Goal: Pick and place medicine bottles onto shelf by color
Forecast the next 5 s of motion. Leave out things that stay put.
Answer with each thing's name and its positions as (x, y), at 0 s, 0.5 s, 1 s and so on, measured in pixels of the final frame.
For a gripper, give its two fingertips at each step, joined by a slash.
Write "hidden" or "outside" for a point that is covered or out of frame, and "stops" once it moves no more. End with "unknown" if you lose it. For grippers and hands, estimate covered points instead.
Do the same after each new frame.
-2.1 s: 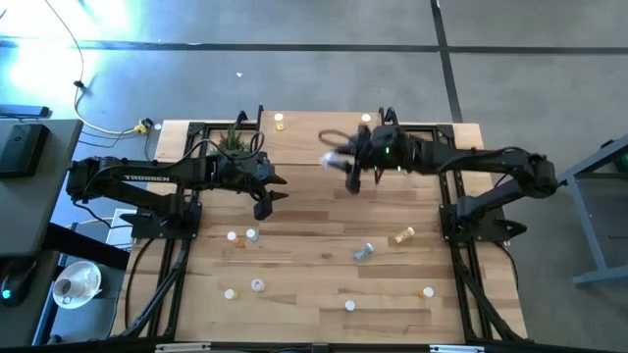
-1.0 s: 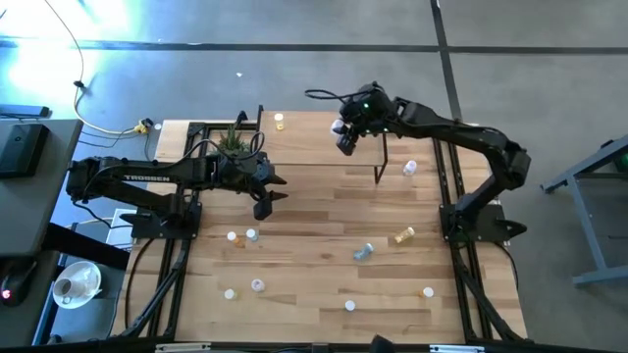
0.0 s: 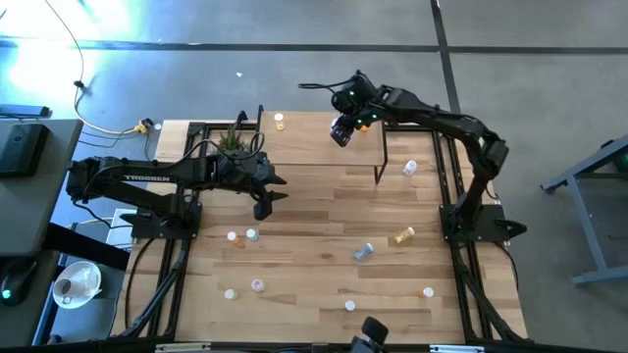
robot's left gripper: (287, 184)/(288, 195) (286, 184)/(288, 195) (286, 184)/(288, 195) (286, 184)/(288, 195) (278, 186)/(280, 196) (271, 197)/(272, 208) (262, 208)/(264, 219) (250, 214)/(253, 225) (239, 216)/(244, 225) (243, 219)/(248, 228) (247, 225)/(252, 235)
robot's right gripper: (333, 129)/(338, 124) (334, 127)/(339, 121) (334, 128)/(339, 120) (333, 122)/(339, 114) (338, 131)/(343, 122) (342, 162)/(344, 152) (342, 176)/(343, 165) (350, 195)/(352, 184) (345, 202)/(347, 191) stops

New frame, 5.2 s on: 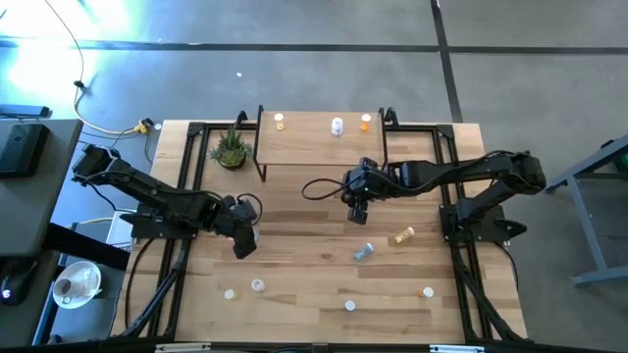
blue medicine bottle: (252, 234) hidden hidden hidden (268, 215) (279, 178) (290, 141) hidden hidden hidden hidden
robot's left gripper: (250, 226)/(254, 235) (251, 227)/(255, 237) (251, 231)/(254, 238) (251, 231)/(254, 238) (276, 207)/(278, 215) (281, 140)/(285, 147) (285, 110)/(289, 116) (300, 115)/(304, 121) (302, 123)/(306, 128) stops
robot's right gripper: (343, 198)/(345, 187) (342, 198)/(344, 187) (342, 198)/(344, 187) (342, 198)/(344, 187) (348, 191)/(351, 180) (354, 183)/(357, 172) stops

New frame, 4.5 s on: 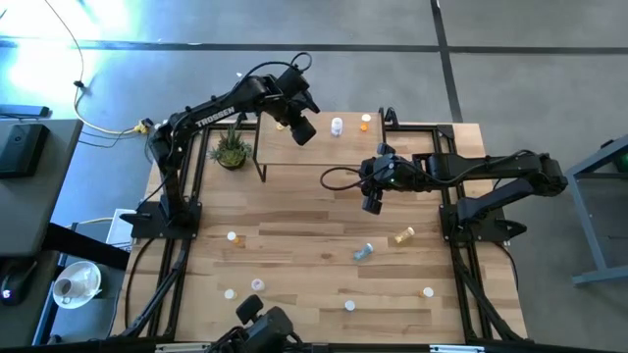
robot's left gripper: (301, 123)/(305, 128) (301, 123)/(305, 128) (303, 121)/(306, 126) (303, 122)/(306, 126) (302, 122)/(306, 127) (302, 121)/(308, 128) (301, 117)/(307, 124) (298, 108)/(302, 116) (302, 117)/(305, 125) (307, 146)/(309, 155) (302, 168)/(303, 178)
robot's right gripper: (355, 183)/(358, 172) (355, 184)/(359, 173) (355, 184)/(359, 173) (355, 184)/(359, 173) (356, 184)/(359, 173) (356, 184)/(359, 173) (356, 184)/(359, 173) (359, 180)/(363, 170) (377, 159)/(383, 149) (392, 166)/(398, 157) (394, 196)/(400, 187)

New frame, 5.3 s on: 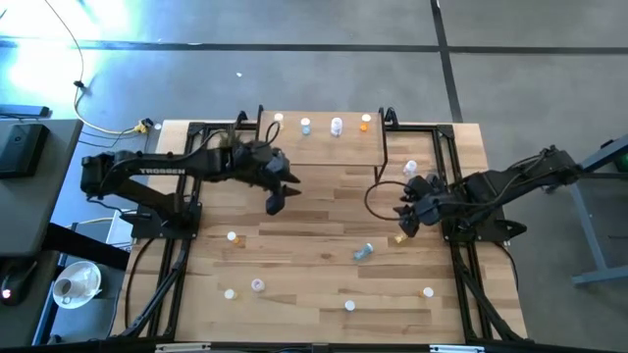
robot's left gripper: (300, 184)/(301, 193) (302, 207)/(301, 217) (302, 209)/(302, 219) (305, 208)/(304, 217) (305, 207)/(305, 217) (309, 205)/(308, 214) stops
robot's right gripper: (394, 209)/(400, 200) (398, 239)/(403, 230) (405, 269)/(408, 259) (417, 286)/(417, 274) (428, 301)/(426, 289) (434, 303)/(432, 291) (432, 301)/(432, 289) (430, 296)/(431, 285) stops

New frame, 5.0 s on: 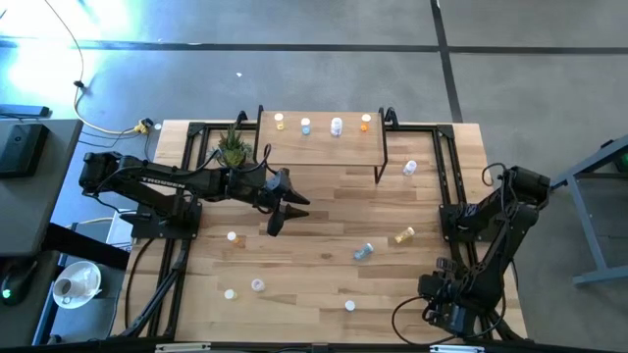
robot's left gripper: (310, 204)/(309, 214) (310, 204)/(309, 214) (309, 204)/(309, 214) (303, 202)/(303, 212) (298, 204)/(296, 213) stops
robot's right gripper: (425, 298)/(427, 286) (425, 295)/(427, 285) (417, 294)/(419, 287) (388, 276)/(391, 269) (363, 236)/(366, 228) (354, 189)/(357, 181) (364, 147)/(368, 140) (376, 129)/(380, 123) (372, 134)/(375, 128) (366, 139)/(369, 133) (364, 139)/(368, 134)

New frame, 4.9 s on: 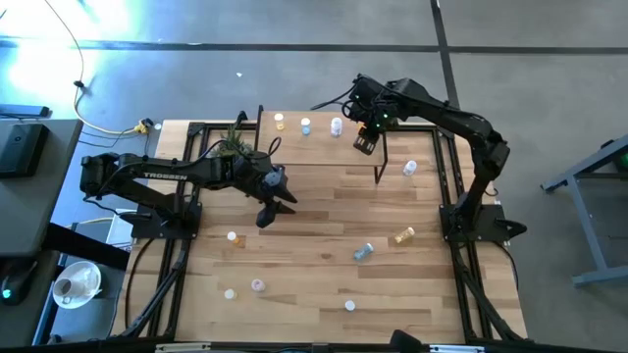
robot's left gripper: (296, 203)/(295, 212) (296, 203)/(295, 212) (296, 203)/(295, 212) (295, 204)/(294, 213) (295, 204)/(293, 213) (295, 204)/(293, 213) (295, 204)/(294, 213) (295, 204)/(294, 213) (294, 204)/(293, 213) (282, 195)/(283, 203) (257, 199)/(259, 208)
robot's right gripper: (365, 138)/(368, 133) (365, 141)/(369, 135) (364, 140)/(368, 134) (365, 140)/(368, 135) (364, 141)/(368, 135) (364, 141)/(368, 136) (364, 141)/(368, 135) (363, 142)/(369, 134) (361, 133)/(368, 124) (369, 146)/(375, 136) (359, 169)/(364, 159)

